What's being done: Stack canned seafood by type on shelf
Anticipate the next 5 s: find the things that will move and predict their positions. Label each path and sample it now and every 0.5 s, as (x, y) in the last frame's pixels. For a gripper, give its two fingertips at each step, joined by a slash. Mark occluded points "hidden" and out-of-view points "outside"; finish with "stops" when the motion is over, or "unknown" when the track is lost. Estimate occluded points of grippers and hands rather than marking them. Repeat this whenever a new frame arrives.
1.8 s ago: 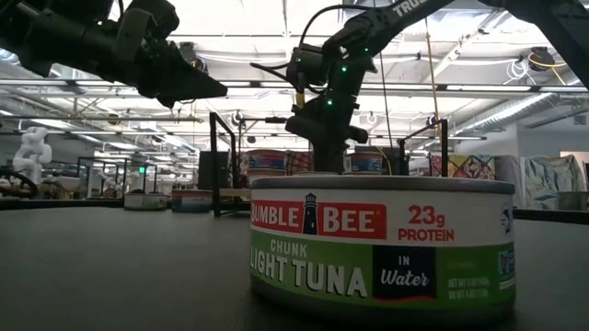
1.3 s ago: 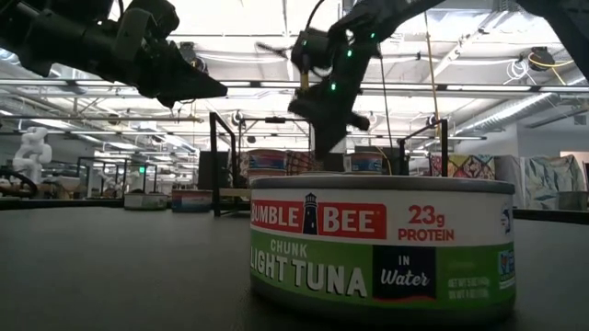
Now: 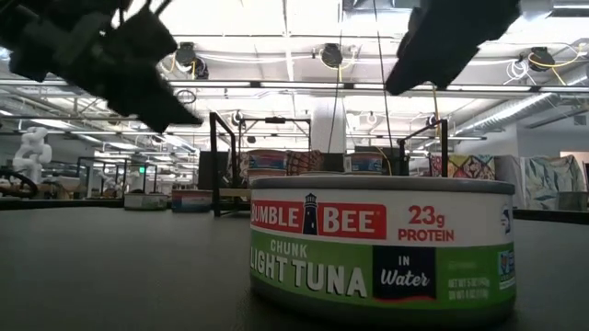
blue and red seafood can: (191, 200) (191, 200) (191, 200) (191, 200) (191, 200) (179, 198) (167, 187) (162, 173) (191, 165) (245, 156) (258, 167)
left gripper: (202, 122)/(199, 120) (156, 171)/(162, 168) (165, 176)/(173, 168) (174, 186)/(184, 177) (180, 198)/(191, 191) (168, 194)/(177, 190) (153, 179)/(162, 177) (142, 163)/(152, 163) (166, 155)/(178, 154) (223, 148)/(234, 146) (242, 160)/(249, 158)
right gripper: (392, 95)/(386, 87) (413, 83)/(405, 74) (425, 76)/(415, 66) (431, 71)/(421, 62) (437, 72)/(428, 63) (439, 74)/(429, 64) (439, 73)/(429, 64) (437, 71)/(428, 61) (435, 69)/(426, 60) (406, 72)/(398, 63) (352, 92)/(347, 86)

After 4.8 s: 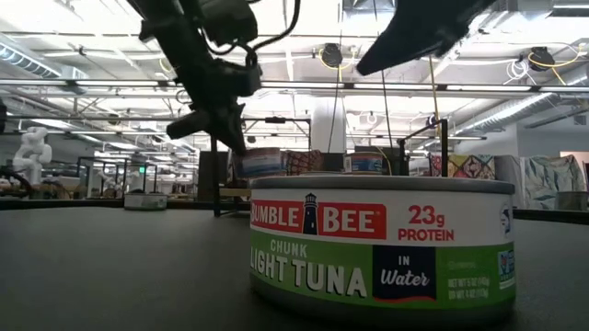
blue and red seafood can: (258, 164) (258, 172) (261, 175) stops
blue and red seafood can: hidden hidden hidden hidden hidden hidden hidden hidden hidden (129, 141) (160, 155)
left gripper: (241, 155)/(248, 154) (243, 166)/(250, 164) (246, 168)/(254, 165) (234, 134)/(243, 121) (212, 74)/(222, 47) outside (67, 112)/(37, 118) (63, 132)/(37, 136) (71, 146)/(48, 149) (106, 134)/(113, 136) (150, 137)/(176, 137)
right gripper: (363, 75)/(356, 69) (336, 118)/(332, 112) (324, 120)/(320, 114) (319, 120)/(316, 114) (319, 120)/(316, 112) (317, 110)/(313, 102) (318, 112)/(314, 104) (320, 115)/(316, 107) (322, 118)/(318, 111) (348, 122)/(343, 115) (370, 123)/(364, 116)

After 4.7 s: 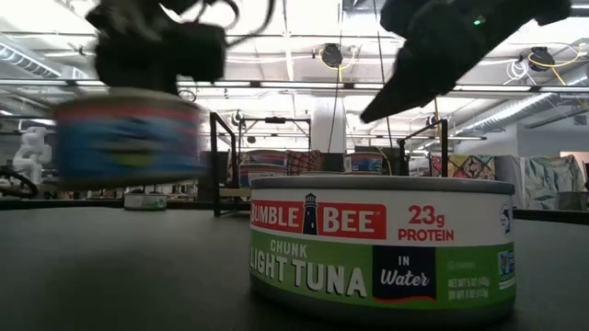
blue and red seafood can: (129, 141) (181, 165) (234, 189) (276, 208) (276, 208) (276, 208) (276, 208) (275, 206) (281, 180) (287, 146) (270, 140)
left gripper: (124, 124)/(152, 126) (168, 145)/(191, 144) (212, 167)/(231, 163) (246, 177)/(260, 171) (246, 161)/(254, 155) (255, 200)/(265, 193) (259, 203)/(267, 196) (258, 200)/(266, 194) (266, 171)/(273, 167) (277, 135)/(282, 130) (266, 129)/(272, 126)
right gripper: (365, 123)/(360, 117) (373, 123)/(367, 116) (380, 122)/(374, 115) (386, 122)/(380, 115) stops

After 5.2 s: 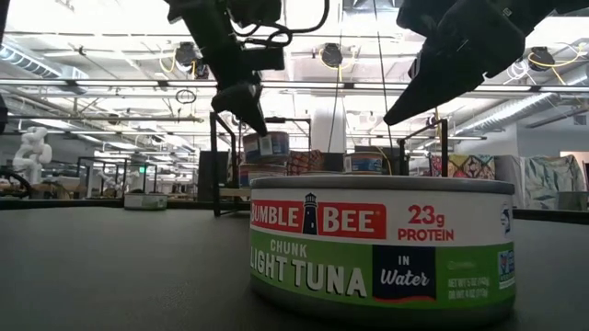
left gripper: (263, 136)/(268, 132) (261, 141)/(265, 137) (259, 117)/(264, 113) (259, 74)/(263, 70) (236, 61)/(239, 56) (235, 49)/(235, 40) (270, 56)/(269, 45) (311, 63)/(311, 52) (339, 44)/(338, 18) (446, 40)/(449, 21) (487, 55)/(491, 42)
right gripper: (388, 125)/(383, 119) (388, 125)/(383, 119) (387, 119)/(381, 112) (385, 109)/(379, 102) (425, 83)/(387, 63) (504, 79)/(457, 57) (578, 48)/(534, 42) outside outside outside outside

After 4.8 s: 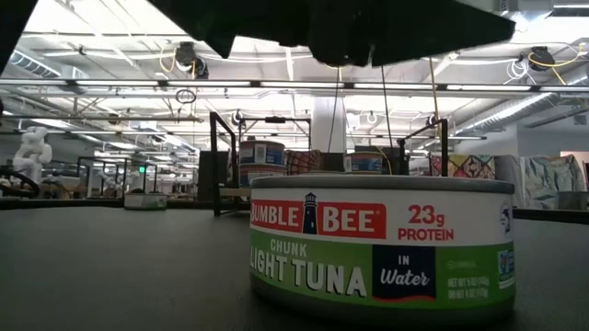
green and white tuna can: (382, 248) (382, 248) (382, 248) (382, 248) (382, 248) (382, 248) (397, 250) (373, 219) (335, 172) (366, 176) (379, 177)
left gripper: (511, 38)/(515, 23) (450, 82)/(456, 71) (390, 127)/(396, 120) (350, 188)/(364, 181) (338, 211)/(354, 198) (327, 230)/(345, 211) (324, 227)/(341, 209) (322, 211)/(334, 195) (327, 176)/(326, 165) (339, 139)/(329, 132) (359, 84)/(347, 91)
right gripper: outside outside outside outside outside outside outside outside outside (580, 107)/(575, 101) (565, 100)/(556, 93)

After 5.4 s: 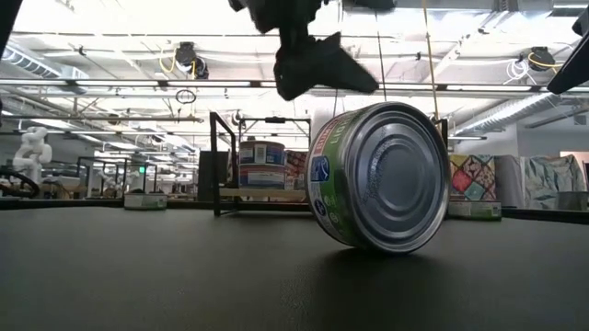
green and white tuna can: (379, 177) (379, 177) (379, 177) (379, 177) (378, 177) (372, 162) (364, 92) (323, 120) (318, 136) (315, 153) (311, 159)
left gripper: (396, 7)/(378, 88) (399, 26)/(356, 99) (404, 66)/(346, 114) (412, 113)/(345, 140) (396, 168)/(338, 173) (373, 165)/(342, 163) (361, 97)/(348, 99) (321, 125)/(324, 120) (314, 143)/(318, 138) (310, 161)/(316, 154) (306, 168)/(313, 161)

